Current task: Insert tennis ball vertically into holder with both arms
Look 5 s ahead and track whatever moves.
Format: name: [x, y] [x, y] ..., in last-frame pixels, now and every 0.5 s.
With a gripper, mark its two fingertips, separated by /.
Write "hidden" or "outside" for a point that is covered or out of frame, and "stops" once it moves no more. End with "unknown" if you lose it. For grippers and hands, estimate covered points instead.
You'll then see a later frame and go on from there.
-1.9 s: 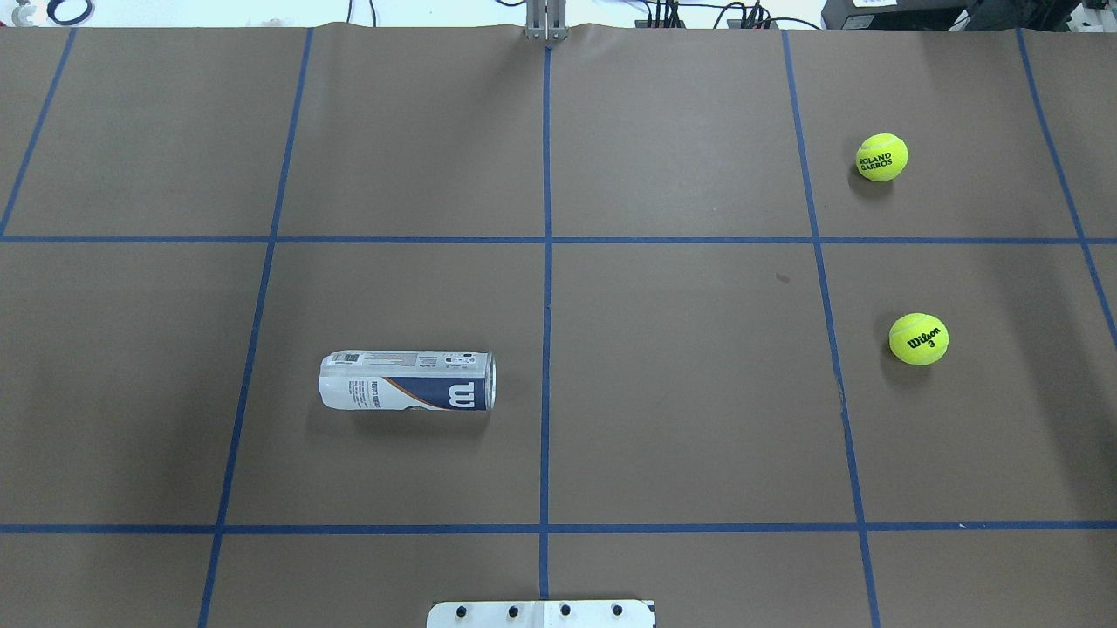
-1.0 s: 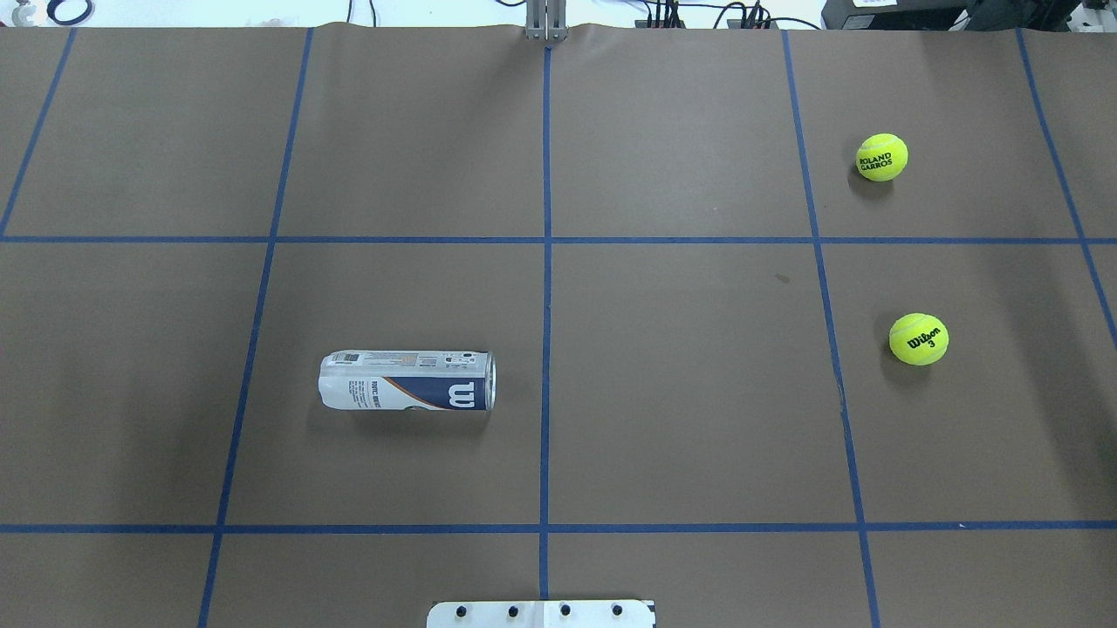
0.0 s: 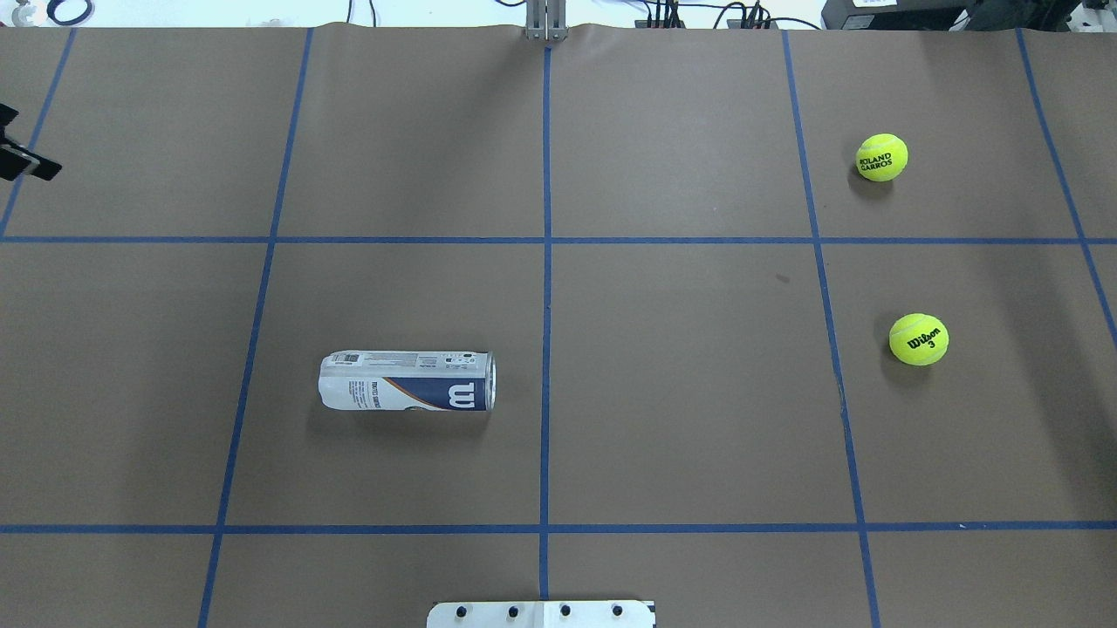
robot's left gripper: [22, 123]/[60, 174] [226, 170]/[246, 227] [397, 227]/[415, 291] [450, 259]/[460, 325] [473, 298]/[476, 365] [478, 310]/[480, 376] [484, 315]/[486, 379] [484, 319]/[485, 383] [486, 330]/[487, 394] [483, 338]/[484, 401] [486, 348]/[487, 411]

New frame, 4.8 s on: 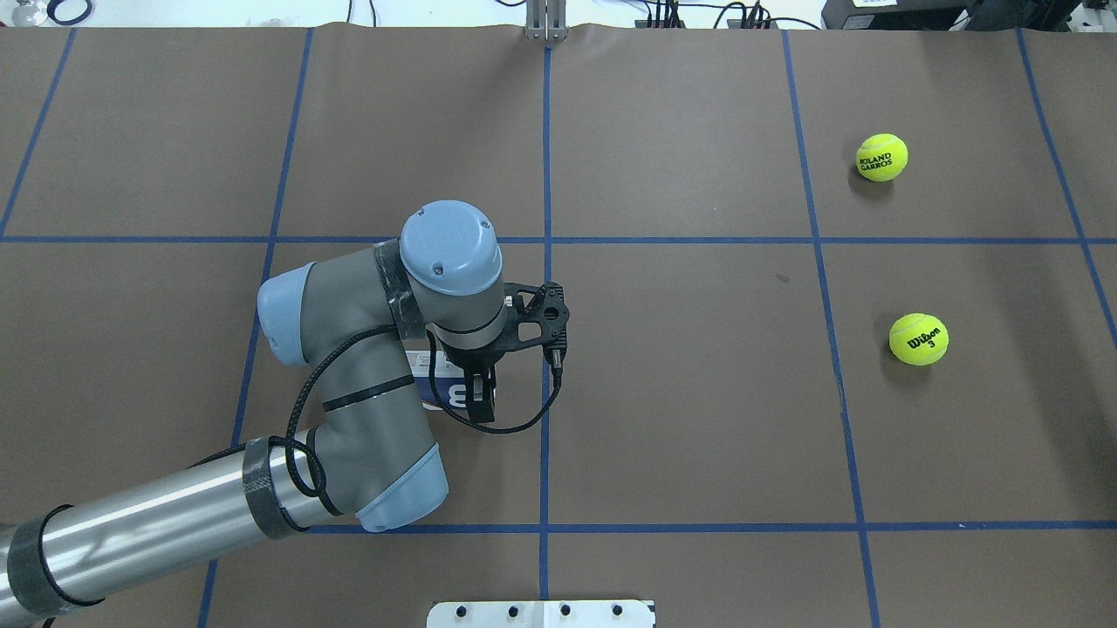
white and blue tennis ball can: [407, 380] [407, 380] [407, 379] [407, 379] [410, 367] [415, 353] [447, 305] [510, 249] [562, 208] [557, 199] [536, 215]
robot's left gripper: [485, 345]/[485, 408] [488, 352]/[488, 415] [489, 355]/[490, 417] [493, 353]/[493, 414] [491, 352]/[491, 405] [495, 328]/[496, 383] [520, 268]/[526, 329] [569, 175]/[598, 237] [583, 109]/[629, 157] [538, 110]/[576, 153] [491, 136]/[525, 179]

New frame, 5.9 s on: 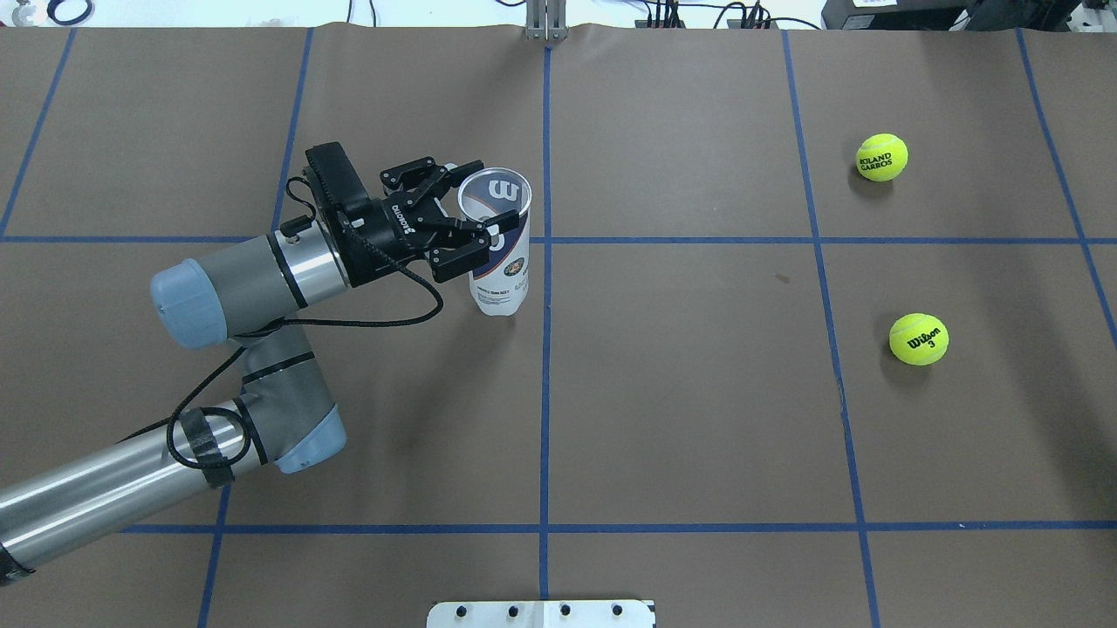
white and blue tennis ball can: [497, 244] [507, 264] [508, 267] [508, 277] [509, 291] stops
robot's left gripper: [487, 171]/[519, 216] [493, 194]/[525, 237] [493, 196]/[525, 239] [495, 198]/[527, 241] [490, 197]/[528, 247] [492, 196]/[530, 247] [493, 191]/[531, 243] [470, 187]/[508, 244] [392, 211]/[427, 269] [368, 230]/[402, 283] [370, 243]/[404, 294]
robot's right gripper: outside outside outside outside outside outside outside outside outside outside [1108, 227]/outside

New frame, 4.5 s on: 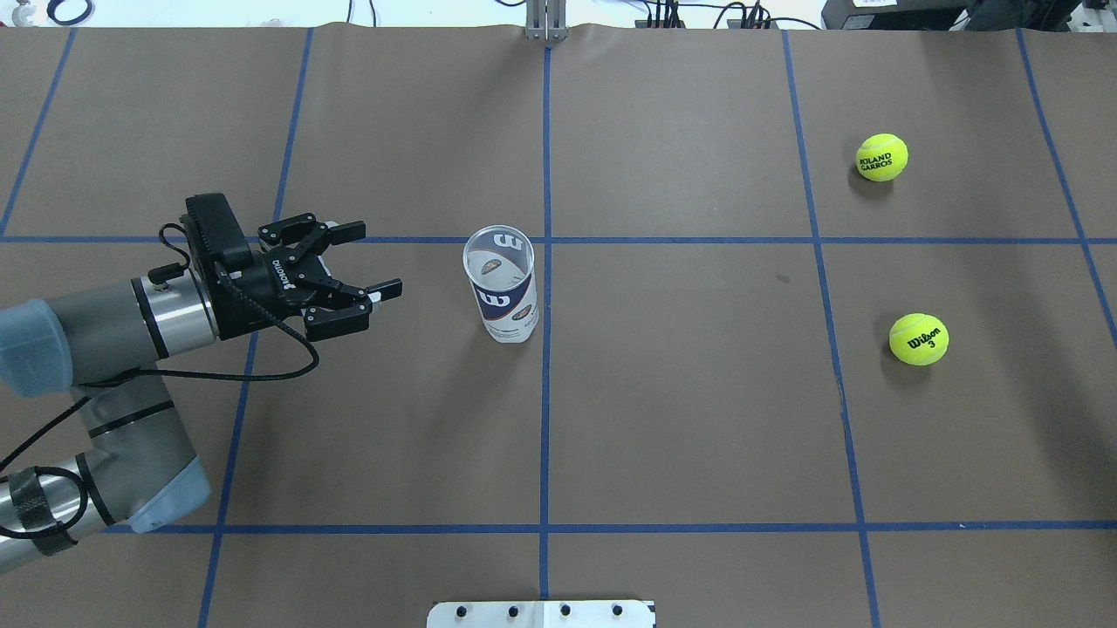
yellow Wilson tennis ball: [918, 338] [918, 338] [918, 338] [918, 338] [918, 338] [918, 338] [917, 333] [910, 307] [881, 257] [849, 233] [826, 223]
robot's left gripper: [368, 231]/[402, 284] [370, 243]/[404, 294] [371, 245]/[405, 295] [370, 246]/[405, 296] [369, 247]/[404, 297] [368, 248]/[402, 298] [367, 248]/[401, 298] [367, 253]/[401, 302] [381, 280]/[413, 329] [407, 316]/[435, 369] [435, 314]/[463, 368]
robot's right gripper: outside [1102, 228]/outside [977, 264]/[1038, 271] [918, 303]/[977, 304] [903, 328]/[962, 327] [895, 344]/[954, 341] [892, 346]/[944, 342] [887, 312]/[929, 310] [855, 262]/[898, 263] [821, 237]/[867, 238] [800, 225]/[845, 226]

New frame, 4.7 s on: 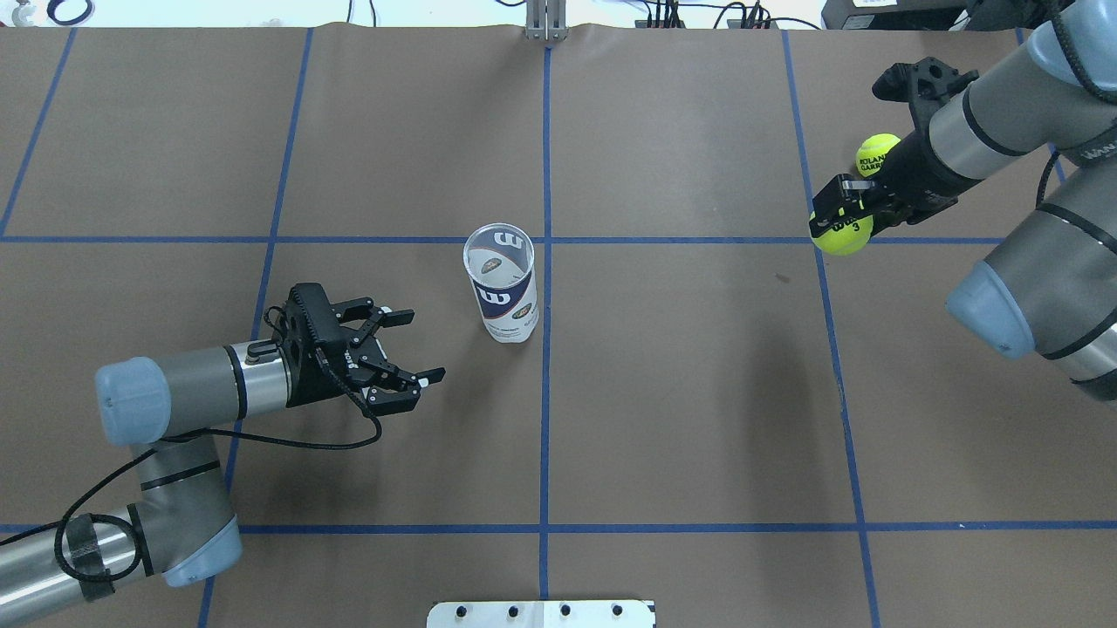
yellow Wilson tennis ball: [841, 229] [818, 221] [802, 218] [788, 217] [778, 214] [772, 213] [770, 213] [769, 213] [764, 213] [747, 211] [727, 217]
robot's left gripper: [415, 318]/[443, 371] [449, 310]/[476, 364] [474, 302]/[502, 357] [470, 294]/[501, 349] [473, 292]/[503, 347] [478, 288]/[510, 343] [483, 287]/[516, 341] [499, 283]/[531, 336] [499, 283]/[532, 336] [500, 282]/[533, 334] [508, 280]/[541, 332]
robot's right gripper: [815, 233]/[860, 233] [792, 222]/[838, 223] [773, 223]/[819, 223] [761, 220]/[806, 220] [748, 217]/[794, 216] [745, 216]/[792, 215] [742, 215]/[789, 215] [742, 215]/[789, 214] [735, 215]/[782, 214] [716, 213]/[764, 213] [701, 219]/[750, 219]

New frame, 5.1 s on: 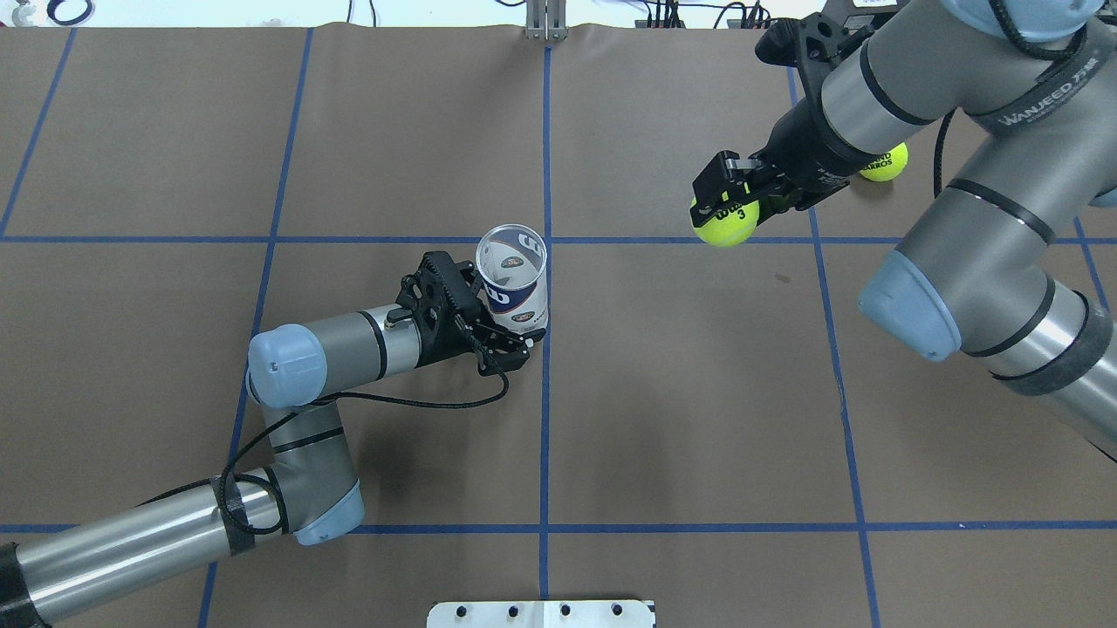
yellow Wilson tennis ball: [724, 218] [670, 226] [597, 214] [533, 193] [510, 195] [507, 204] [505, 212] [507, 218] [509, 221] [513, 246] [519, 289]
robot's right gripper: [696, 221]/[745, 221] [643, 228]/[694, 228] [569, 218]/[624, 219] [491, 187]/[550, 191] [477, 196]/[536, 199] [475, 205]/[534, 207] [473, 215]/[531, 217] [476, 221]/[534, 223] [478, 225]/[535, 226] [476, 225]/[538, 226] [468, 221]/[549, 222]

